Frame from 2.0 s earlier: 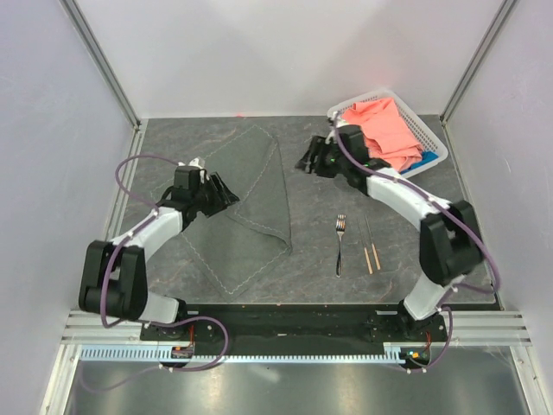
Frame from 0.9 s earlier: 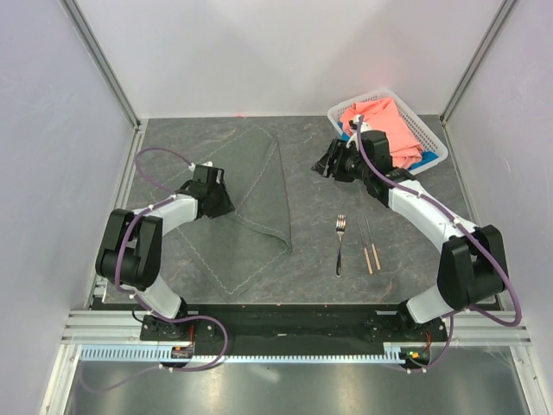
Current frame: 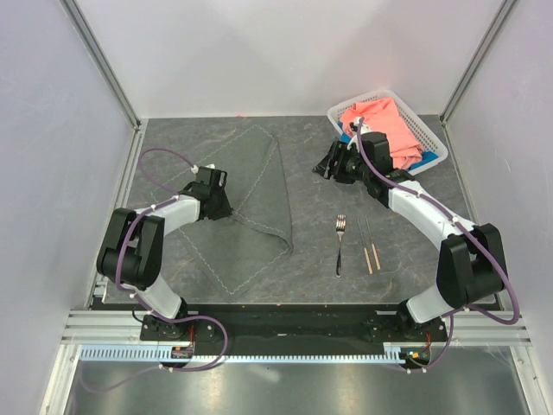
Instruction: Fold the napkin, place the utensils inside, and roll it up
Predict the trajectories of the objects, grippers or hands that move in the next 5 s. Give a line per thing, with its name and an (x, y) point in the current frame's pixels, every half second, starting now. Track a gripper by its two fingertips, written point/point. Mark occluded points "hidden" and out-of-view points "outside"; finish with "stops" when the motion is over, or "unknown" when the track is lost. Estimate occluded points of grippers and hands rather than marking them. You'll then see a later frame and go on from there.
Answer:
grey-green napkin: (232, 210) (232, 210) (232, 210) (232, 210) (232, 210) (231, 210) (231, 210) (231, 210) (231, 210) (226, 210) (217, 209)
robot's left gripper: (229, 213)/(231, 212) (230, 213)/(230, 213) (228, 210)/(228, 210) (228, 212)/(230, 211) (228, 213)/(230, 212) (227, 211)/(227, 211) (225, 210)/(226, 210) (225, 210)/(227, 209) (226, 211)/(227, 210) (220, 205)/(220, 205) (170, 186)/(170, 186)
robot's right gripper: (314, 170)/(327, 172) (318, 171)/(331, 174) (319, 171)/(332, 174) (319, 172)/(332, 175) (318, 173)/(332, 175) (317, 173)/(331, 176) (317, 174)/(330, 176) (316, 174)/(330, 176) (316, 174)/(330, 176) (321, 170)/(335, 172) (329, 167)/(344, 169)

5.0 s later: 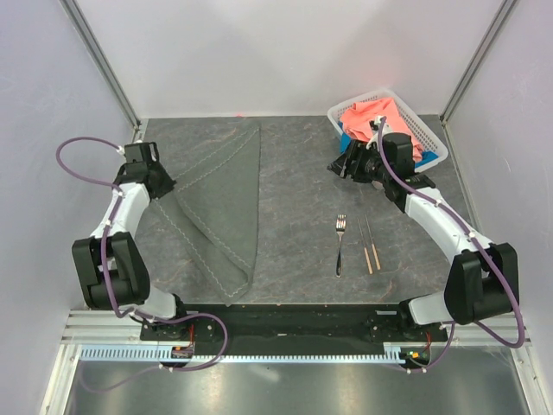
robot's left gripper: (172, 187)/(172, 187) (155, 196)/(155, 196) (149, 195)/(149, 195) (144, 194)/(144, 194) (142, 195)/(142, 195) (142, 192)/(142, 192) (142, 193)/(142, 193) (128, 194)/(145, 181) (178, 182)/(199, 175) (181, 188)/(201, 181) (183, 188)/(203, 181)
robot's right gripper: (329, 167)/(344, 169) (329, 168)/(345, 170) (329, 169)/(345, 171) (328, 171)/(344, 173) (328, 172)/(343, 174) (326, 174)/(341, 177) (325, 175)/(341, 178) (333, 191)/(350, 193) (338, 231)/(354, 231) (335, 247)/(343, 247) (334, 245)/(334, 245)

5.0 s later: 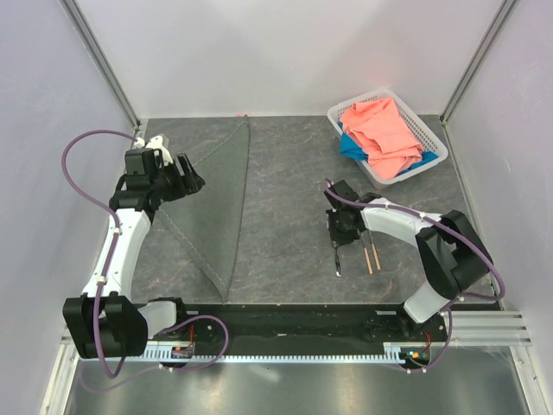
metal fork: (335, 244) (264, 227) (222, 215) (220, 211) (226, 207) stops
thin wooden-handled utensil: (365, 246) (365, 246) (365, 246) hidden hidden (365, 246) (365, 246) (365, 246) (359, 245) (309, 234) (259, 222)
robot's right gripper: (334, 245)/(334, 245) (248, 222)/(248, 222) (222, 211)/(222, 211) (223, 209)/(223, 209) (222, 206)/(228, 206) (243, 207)/(255, 206) (332, 215)/(340, 215) (358, 246)/(364, 246) (363, 251)/(366, 251) (338, 249)/(338, 249) (260, 223)/(260, 223)

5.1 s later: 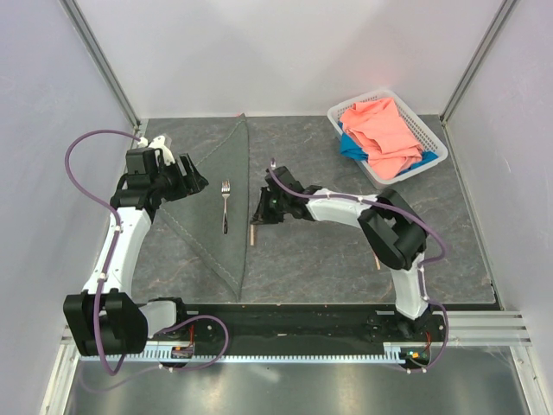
thin wooden-handled utensil: (253, 220) (236, 214) (232, 211) (232, 209) stops
thin wooden-handled utensil: (372, 243) hidden hidden hidden hidden hidden (372, 243) (372, 243) (371, 243) (355, 241) (301, 227)
robot's right gripper: (253, 222)/(253, 222) (235, 216)/(235, 216) (235, 213)/(235, 213) (234, 213)/(234, 213) (233, 211)/(234, 211) (260, 206)/(266, 207) (363, 234)/(370, 235) (375, 250)/(381, 251) (373, 252)/(376, 252) (371, 253)/(371, 253) (299, 233)/(299, 233)

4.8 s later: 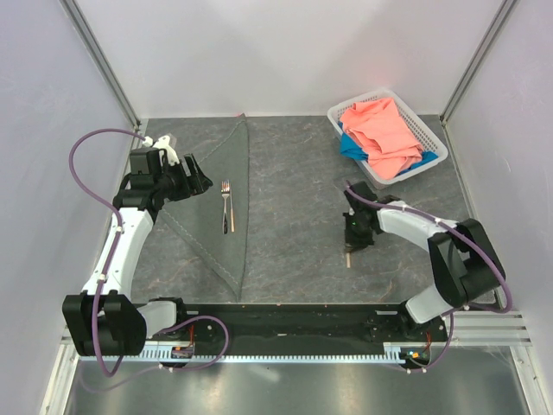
grey-green napkin: (213, 207) (213, 207) (213, 207) (213, 207) (213, 207) (213, 207) (213, 207) (213, 207) (221, 208) (231, 210) (241, 212)
metal fork: (226, 207) (226, 207) (226, 207) (226, 207) (226, 207) (226, 207) (226, 207) (226, 207) (231, 210) (238, 215) (246, 220)
thin wooden-handled utensil: (232, 207) (232, 207) (232, 207) (232, 207) (232, 207) (232, 207) (232, 207) (232, 207) (236, 211) (243, 217) (250, 224)
thin wooden-handled utensil: (347, 240) (267, 216) (236, 207) (235, 206) (234, 205) (234, 205) (234, 205) (234, 205) (239, 210) (246, 217) (254, 224)
robot's right gripper: (347, 251)/(347, 251) (256, 215)/(256, 215) (237, 215)/(237, 215) (237, 215)/(237, 215) (236, 213)/(236, 213) (232, 212)/(239, 212) (243, 183)/(253, 184) (247, 165)/(253, 167) (246, 164)/(247, 165) (258, 171)/(258, 171) (292, 191)/(292, 191)

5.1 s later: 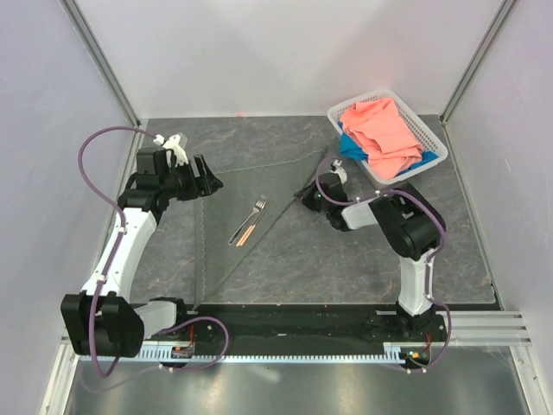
robot's right gripper: (297, 195)/(297, 195) (310, 200)/(319, 207) (340, 174)/(349, 182) (333, 159)/(342, 168) (334, 157)/(343, 165) (336, 157)/(343, 163) (340, 161)/(342, 163) (336, 159)/(336, 159) (317, 165)/(317, 165) (268, 189)/(268, 189) (246, 211)/(246, 211)

